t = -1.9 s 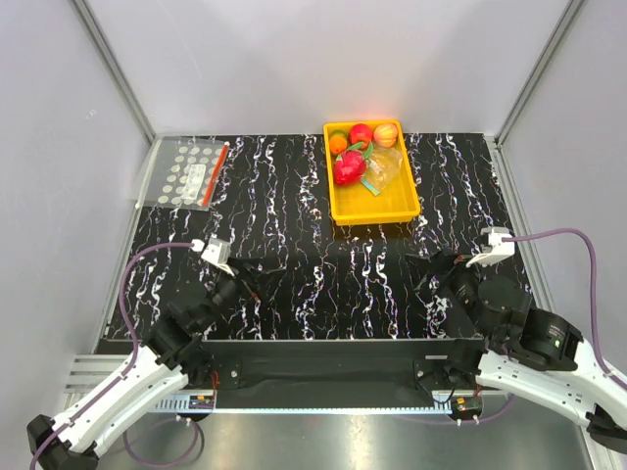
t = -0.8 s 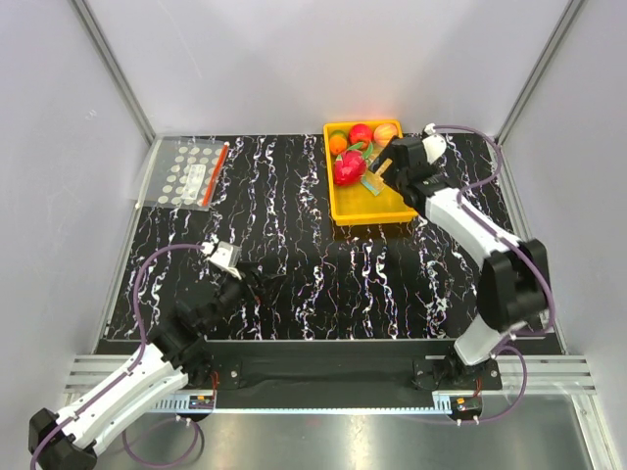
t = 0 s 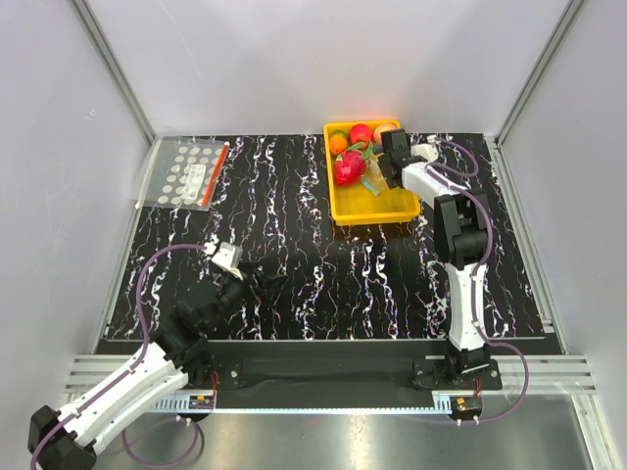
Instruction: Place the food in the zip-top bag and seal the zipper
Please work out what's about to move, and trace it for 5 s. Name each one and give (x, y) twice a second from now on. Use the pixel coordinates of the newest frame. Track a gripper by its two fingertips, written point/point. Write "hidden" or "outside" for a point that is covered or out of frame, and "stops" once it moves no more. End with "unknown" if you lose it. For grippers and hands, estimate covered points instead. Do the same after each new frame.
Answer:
clear zip-top bag with blue zipper: (381, 168) (381, 168) (380, 168) (382, 164) (384, 143) (367, 132) (333, 179) (331, 209) (338, 234) (338, 278) (340, 290)
peach: (385, 135) (385, 135) (385, 135) (385, 135) hidden (390, 166) hidden hidden (388, 169) stops
robot's left gripper: (260, 264)/(286, 275) (260, 264)/(286, 275) (259, 263)/(286, 275) (260, 264)/(286, 275) (260, 264)/(286, 276) (262, 265)/(288, 276) (262, 261)/(290, 274) (261, 260)/(289, 272) (264, 252)/(294, 266) (270, 254)/(300, 269) (281, 264)/(309, 278)
robot's right gripper: (380, 152)/(391, 175) (382, 163)/(392, 187) (385, 169)/(388, 176) (391, 164)/(391, 164) (394, 121)/(394, 121) (402, 109)/(402, 109) (357, 162)/(357, 162) (356, 193)/(356, 193) (357, 213)/(357, 213) (352, 254)/(362, 257) (363, 256)/(382, 260)

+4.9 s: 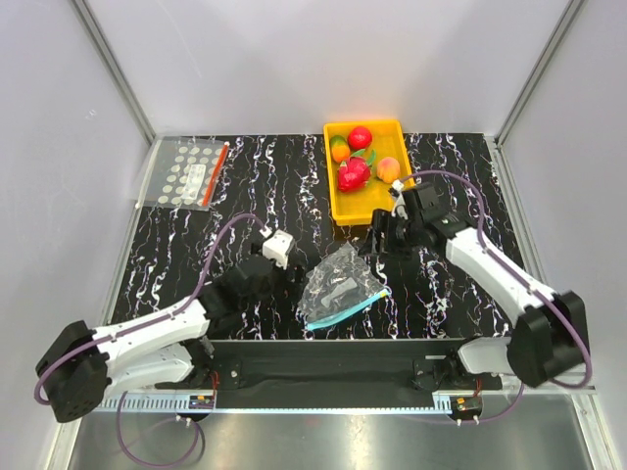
clear zip-top bag with blue zipper: (340, 290) (340, 289) (341, 285) (340, 283) (339, 282) (339, 279) (340, 279) (340, 278) (339, 277) (341, 276) (347, 276)
robot's left gripper: (279, 264)/(308, 278) (294, 264)/(322, 278) (306, 276)/(319, 281) (312, 281)/(320, 284) (313, 282)/(320, 284) (316, 283)/(321, 285) (316, 282)/(322, 284) (318, 283)/(324, 285) (320, 284)/(326, 287) (302, 269)/(325, 280) (273, 252)/(304, 262)
robot's right gripper: (359, 254)/(379, 258) (370, 289)/(387, 298) (365, 299)/(380, 310) (362, 294)/(375, 305) (357, 282)/(367, 291) (358, 281)/(364, 285) (361, 278)/(368, 283) (360, 275)/(366, 280) (361, 266)/(362, 266) (365, 266)/(365, 266) (368, 266)/(368, 266)

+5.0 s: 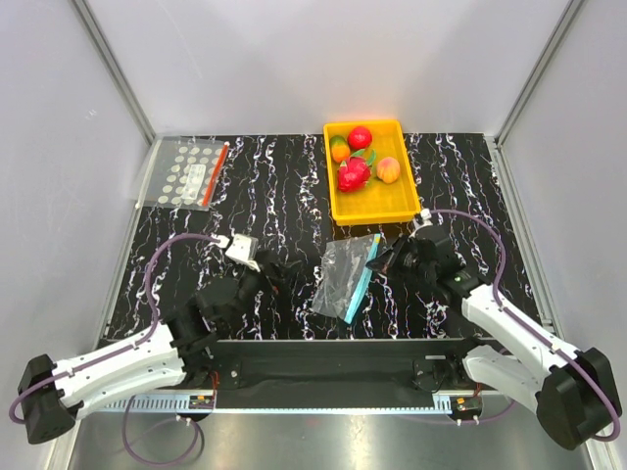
clear zip-top bag with blue zipper: (347, 276) (359, 275) (369, 273) (369, 273) (369, 273) (367, 270) (366, 268) (352, 260) (337, 259) stops
robot's left gripper: (269, 251)/(300, 261) (313, 250)/(337, 268) (346, 256)/(364, 274) (364, 263)/(379, 278) (368, 273)/(369, 274) (364, 271)/(364, 271) (364, 267)/(364, 267) (346, 255)/(346, 255) (325, 254)/(325, 254) (331, 260)/(331, 260) (334, 262)/(334, 262)
robot's right gripper: (368, 265)/(368, 265) (378, 253)/(378, 253) (381, 254)/(381, 254) (381, 254)/(381, 254) (381, 254)/(381, 254) (378, 254)/(383, 259) (376, 260)/(376, 260) (376, 266)/(376, 266) (362, 259)/(364, 261) (354, 254)/(364, 262) (345, 258)/(356, 264)

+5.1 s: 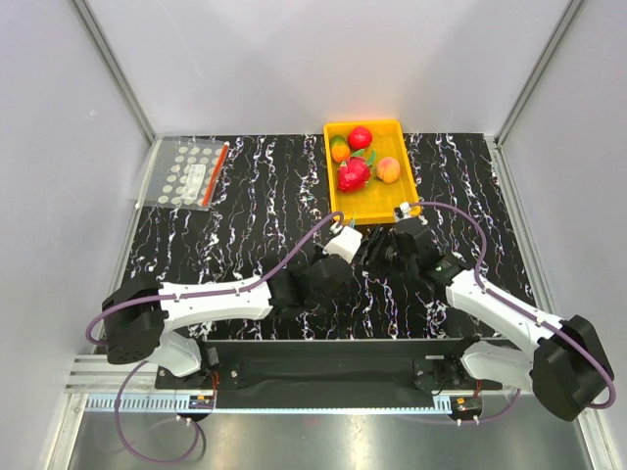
clear zip-top bag with blue zipper: (336, 259) (338, 259) (343, 259) (349, 261) (336, 253) (322, 248) (312, 245) (303, 243) (298, 245) stops
robot's left gripper: (334, 262)/(334, 262) (335, 263)/(335, 263) (332, 260)/(332, 260) (322, 241)/(322, 241) (307, 232)/(307, 232) (293, 235)/(293, 235) (292, 239)/(292, 239) (281, 238)/(281, 238) (274, 241)/(274, 241) (272, 237)/(272, 237) (285, 245)/(285, 245)
robot's right gripper: (345, 257)/(356, 264) (344, 254)/(353, 260) (347, 262)/(347, 262) (365, 286)/(365, 286) (353, 274)/(361, 277) (332, 265)/(354, 270) (322, 249)/(347, 251) (331, 232)/(357, 231) (373, 179)/(402, 190) (376, 157)/(402, 168) (376, 158)/(401, 168)

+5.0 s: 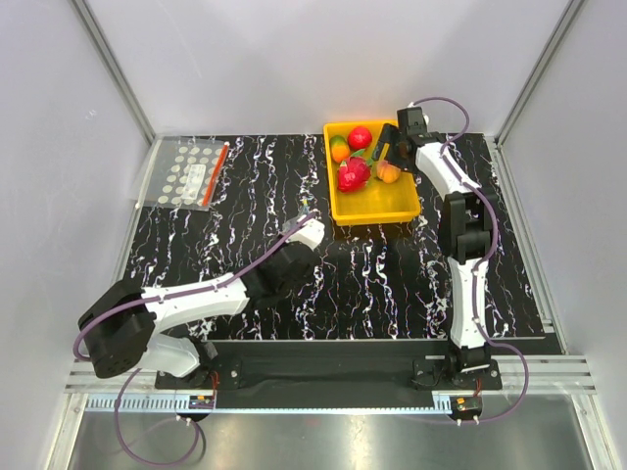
clear zip-top bag with blue zipper: (298, 242) (302, 244) (306, 248) (311, 251) (310, 249) (305, 244) (307, 249) (313, 263) (309, 263) (305, 263) (302, 262)
peach: (388, 169) (388, 170) (391, 174) (358, 218) (331, 251) (317, 254) (324, 254) (324, 263) (317, 264) (314, 264) (311, 262)
robot's left gripper: (285, 245)/(285, 245) (286, 243)/(286, 243) (289, 243)/(289, 243) (297, 249)/(297, 249) (302, 253)/(302, 253) (300, 244)/(300, 244) (311, 247)/(311, 247) (313, 257)/(313, 257) (305, 257)/(305, 257) stops
robot's right gripper: (376, 158)/(401, 168) (379, 166)/(398, 174) (384, 171)/(405, 179) (344, 222)/(364, 223) (315, 253)/(334, 255) (309, 253)/(329, 257) (313, 248)/(340, 255) (337, 252)/(353, 257) (337, 269)/(349, 273) (332, 276)/(340, 278) (326, 274)/(326, 274)

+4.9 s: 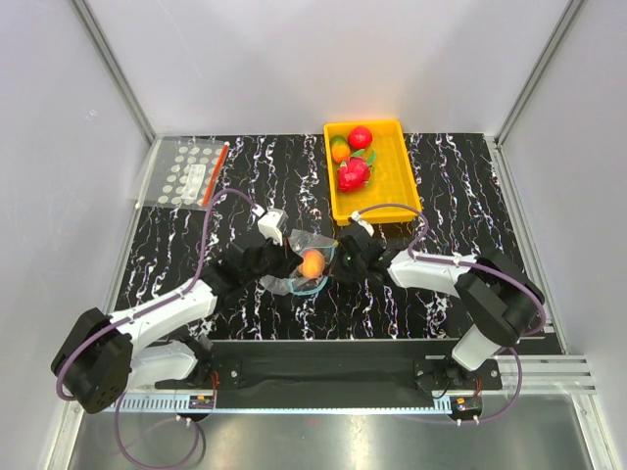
clear zip-top bag with blue zipper: (302, 262) (308, 259) (319, 257) (317, 251) (311, 253) (300, 252) stops
peach: (311, 263) (316, 255) (328, 255) (325, 251) (314, 255) (299, 253) stops
pink dragon fruit: (354, 173) (354, 173) (354, 173) (354, 173) (354, 173) (354, 173) (354, 173) (356, 175) (369, 184) (380, 193) (380, 193)
robot's left gripper: (302, 259)/(302, 259) (301, 243)/(301, 243) (294, 247)/(294, 247) (303, 237)/(303, 237) (293, 242)/(293, 242) (282, 239)/(282, 239) stops
robot's right gripper: (326, 274)/(326, 274) (326, 243)/(326, 243) (348, 252)/(348, 252) (334, 249)/(334, 249) (340, 257)/(342, 257) (334, 206)/(361, 208) (341, 162)/(356, 165) (324, 147)/(330, 151) (340, 160)/(354, 168) (330, 146)/(352, 157) (330, 146)/(344, 159)

